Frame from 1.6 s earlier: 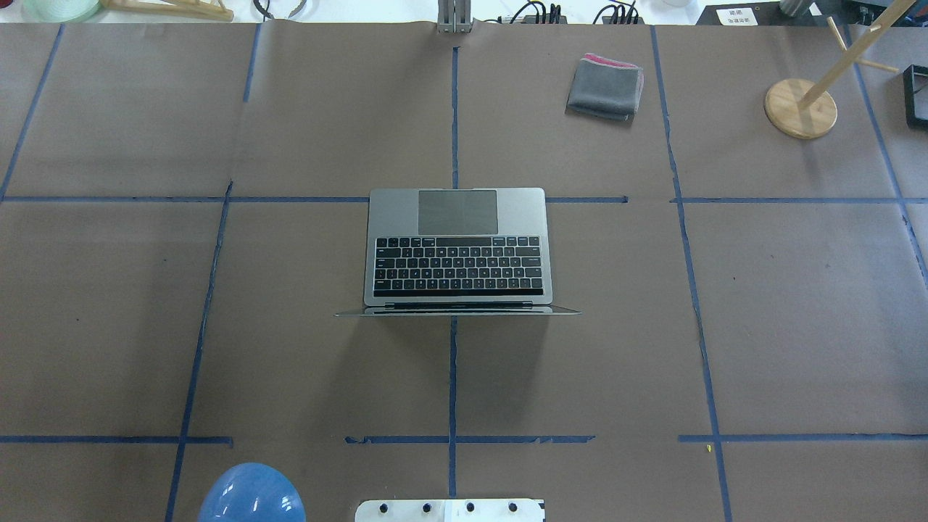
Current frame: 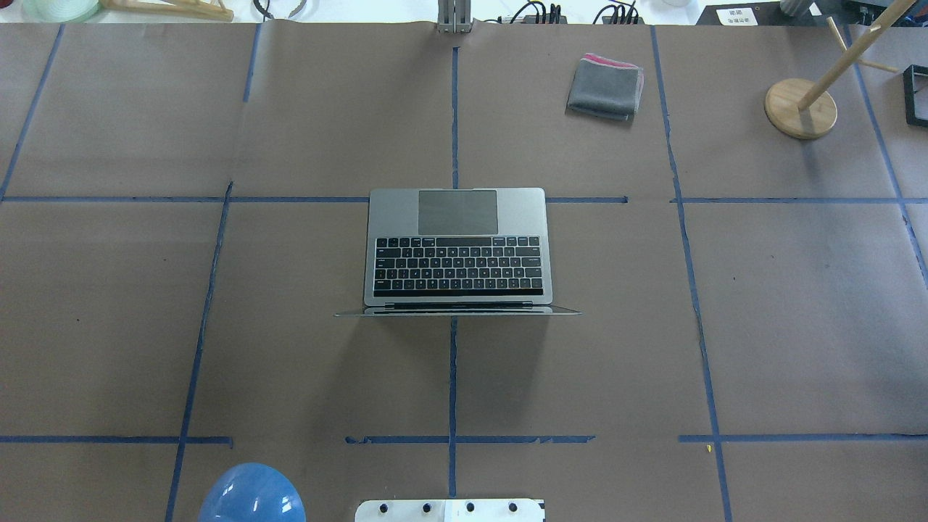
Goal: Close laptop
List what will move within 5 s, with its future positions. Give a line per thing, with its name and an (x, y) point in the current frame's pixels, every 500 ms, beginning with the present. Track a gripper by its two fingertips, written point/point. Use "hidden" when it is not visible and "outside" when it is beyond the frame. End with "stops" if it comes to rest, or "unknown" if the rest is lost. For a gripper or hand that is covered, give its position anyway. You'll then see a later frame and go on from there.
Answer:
robot's left gripper: outside (127, 224)/(155, 211) (271, 286)/(272, 285) (343, 335)/(344, 334) (379, 349)/(380, 349) (395, 345)/(395, 344) (401, 347)/(401, 346) (396, 321)/(396, 321) (395, 282)/(396, 282) (404, 251)/(405, 251) (403, 229)/(403, 229)
robot's right gripper: outside (905, 196)/(916, 199) (805, 259)/(805, 259) (636, 332)/(636, 332) (558, 379)/(558, 379) (521, 366)/(521, 366) (522, 346)/(522, 346) (518, 322)/(518, 322) (518, 289)/(518, 289) (520, 241)/(520, 241) (512, 206)/(512, 206)

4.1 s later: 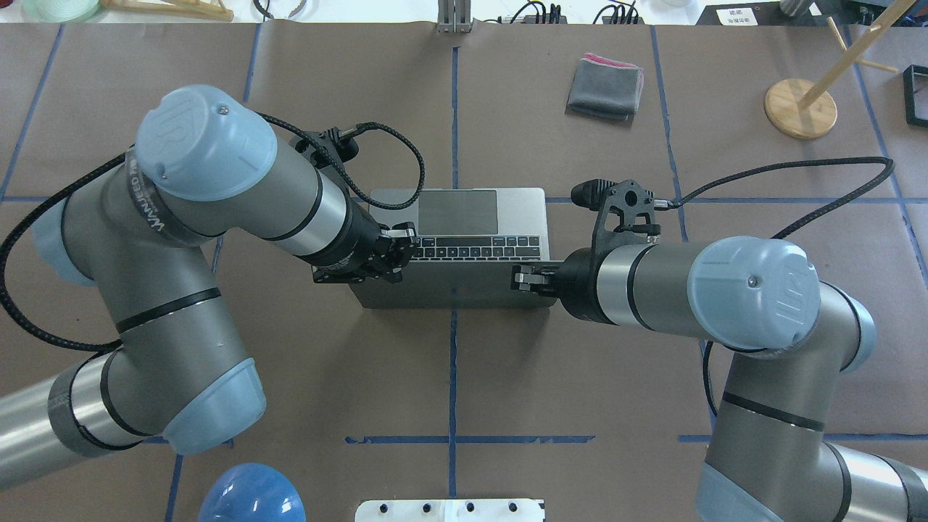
robot's left gripper: (397, 274)/(398, 274) (403, 247)/(404, 247) (404, 225)/(405, 224) (396, 209)/(397, 209) (397, 206)/(398, 206) (392, 210)/(393, 210) (392, 207)/(392, 207) (347, 186)/(378, 174) (222, 161)/(272, 142) (13, 156)/(67, 153) outside
robot's right gripper: (519, 279)/(519, 279) (518, 232)/(518, 232) (513, 203)/(513, 203) (505, 200)/(505, 200) (500, 190)/(500, 190) (509, 163)/(509, 163) (514, 153)/(515, 153) (544, 141)/(566, 148) (618, 149)/(679, 157) (786, 178)/(854, 168) (920, 191)/outside

